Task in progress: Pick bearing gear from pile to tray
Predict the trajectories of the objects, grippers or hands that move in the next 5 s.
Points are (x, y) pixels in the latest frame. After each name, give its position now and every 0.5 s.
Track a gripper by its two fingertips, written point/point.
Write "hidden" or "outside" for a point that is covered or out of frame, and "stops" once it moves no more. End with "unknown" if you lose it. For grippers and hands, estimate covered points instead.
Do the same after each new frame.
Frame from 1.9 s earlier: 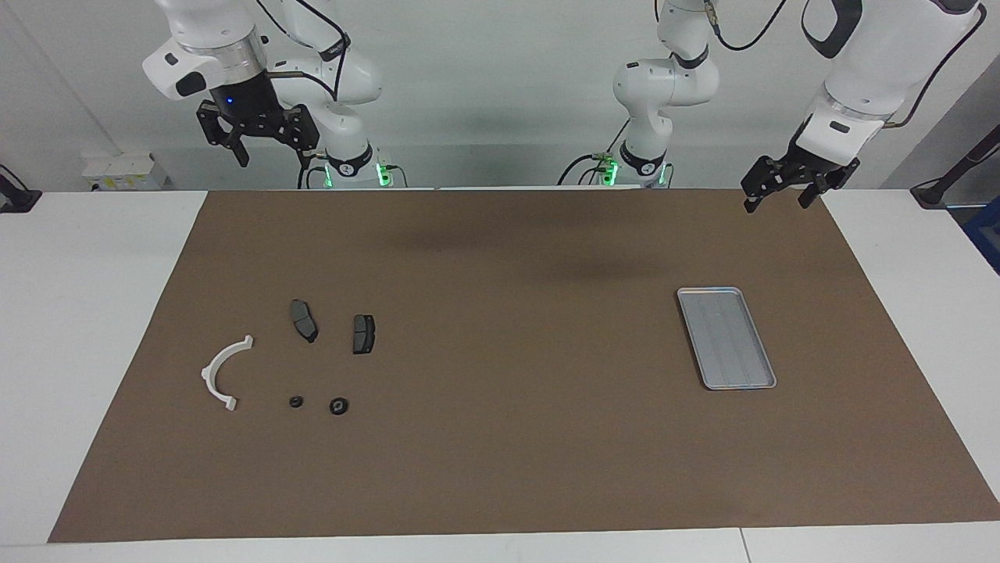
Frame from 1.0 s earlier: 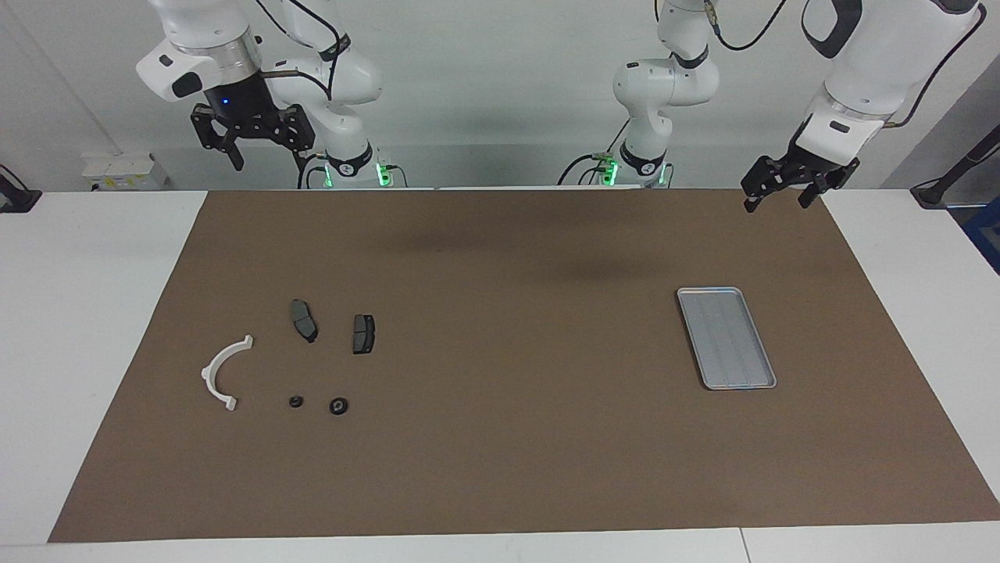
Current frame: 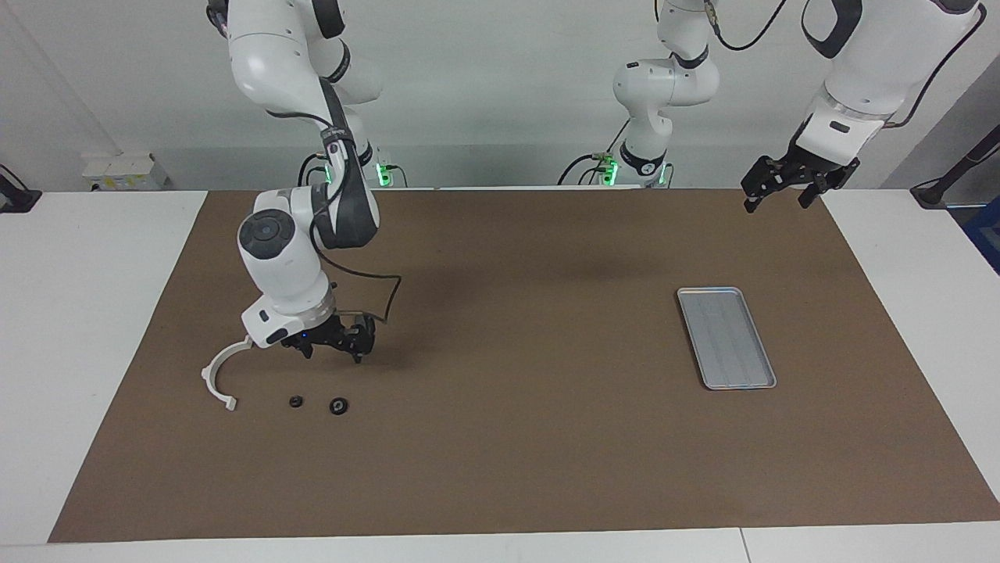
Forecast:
larger black bearing gear: (337, 407) (337, 407) (337, 407) (337, 407) (346, 380) (482, 297) (555, 289) (552, 313) (544, 317) stops
robot's left gripper: (753, 208)/(803, 203) (757, 209)/(807, 204) (759, 212)/(809, 206) (757, 224)/(807, 218) (758, 225)/(808, 220) (761, 228)/(810, 222) (762, 230)/(811, 223) (757, 234)/(804, 226) (731, 240)/(777, 232) (623, 300)/(665, 288) (541, 334)/(580, 324)
robot's right gripper: (310, 355)/(356, 360) (318, 389)/(360, 398) (322, 400)/(356, 409) (330, 409)/(345, 413) (329, 381)/(345, 386) (458, 290)/(474, 298) (544, 284)/(557, 292) (540, 317)/(553, 325) (513, 313)/(537, 331) (362, 321)/(406, 343) (286, 362)/(327, 382)

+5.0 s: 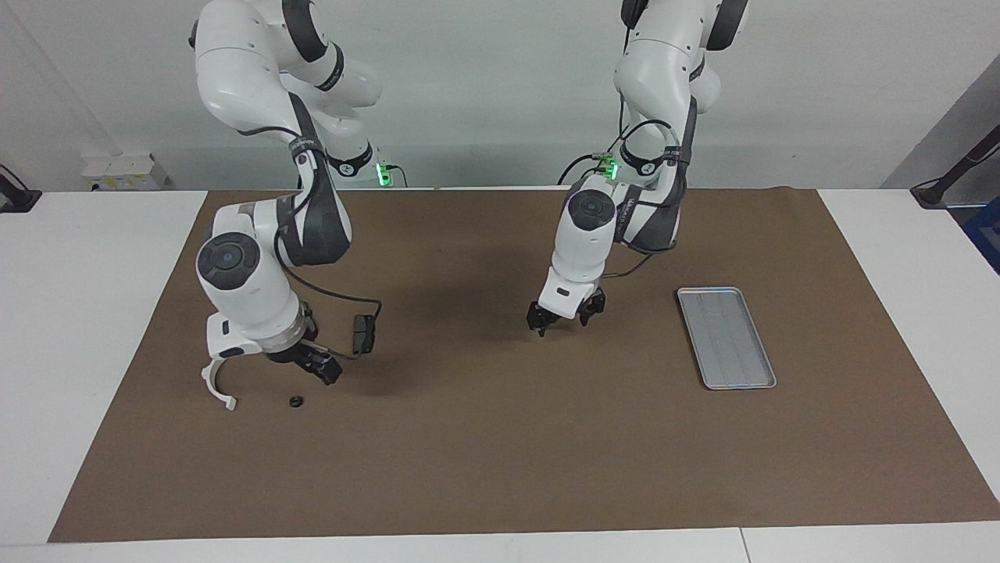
larger black bearing gear: (542, 316) (542, 316) (542, 316) (543, 316) (562, 325) (721, 312) (742, 299) (720, 297) (714, 304) stops
smaller black bearing gear: (295, 402) (295, 402) (295, 402) (296, 402) (303, 394) (364, 346) (507, 305) (548, 328) stops
robot's left gripper: (544, 334)/(582, 324) (529, 328)/(566, 318) (525, 322)/(562, 312) (529, 318)/(554, 310) (553, 325)/(567, 321) (717, 309)/(733, 307) (733, 295)/(747, 295) (715, 296)/(729, 296) (707, 303)/(721, 303) (698, 304)/(725, 303) (639, 307)/(681, 299)
robot's right gripper: (287, 360)/(328, 380) (273, 388)/(314, 403) (276, 397)/(313, 410) (284, 403)/(309, 411) (294, 395)/(304, 398) (358, 338)/(369, 342) (502, 299)/(512, 305) (540, 327)/(548, 332) (535, 330)/(545, 337) (486, 324)/(519, 351) (372, 338)/(418, 356)

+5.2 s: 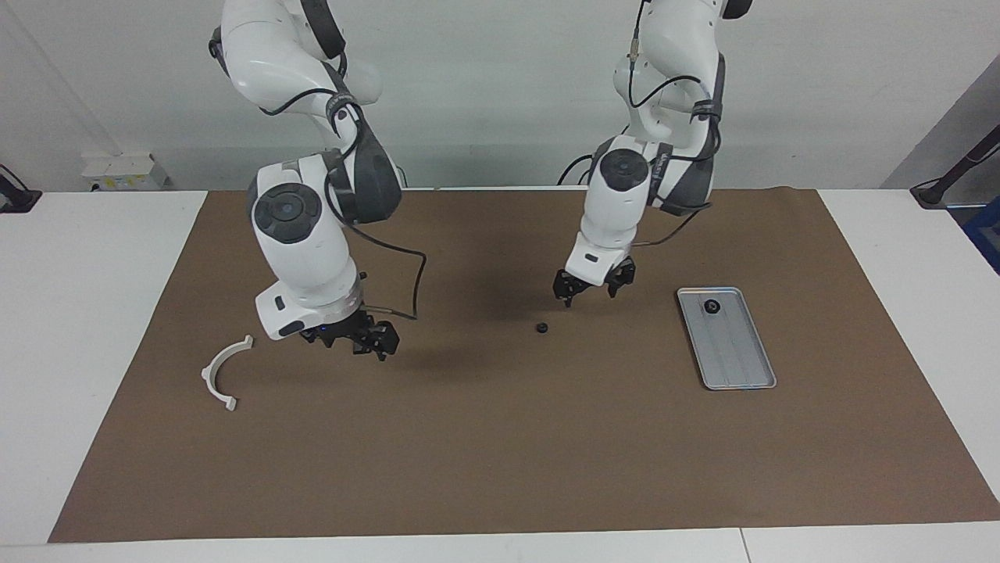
smaller black bearing gear: (542, 327) (542, 327) (542, 327) (542, 327) (602, 333) (686, 337) (740, 336) (727, 338) stops
robot's left gripper: (569, 305)/(610, 296) (535, 329)/(573, 318) (528, 329)/(563, 319) (536, 328)/(552, 324) (555, 334)/(564, 331) (704, 331)/(715, 329) (733, 337)/(744, 336) (722, 336)/(734, 336) (721, 330)/(763, 326) (787, 292)/(833, 282) (770, 227)/(815, 217)
robot's right gripper: (332, 344)/(381, 356) (279, 353)/(331, 356) (245, 307)/(302, 306) (237, 222)/(295, 222) (245, 215)/(301, 214) (247, 208)/(304, 206) (245, 204)/(303, 202) stops

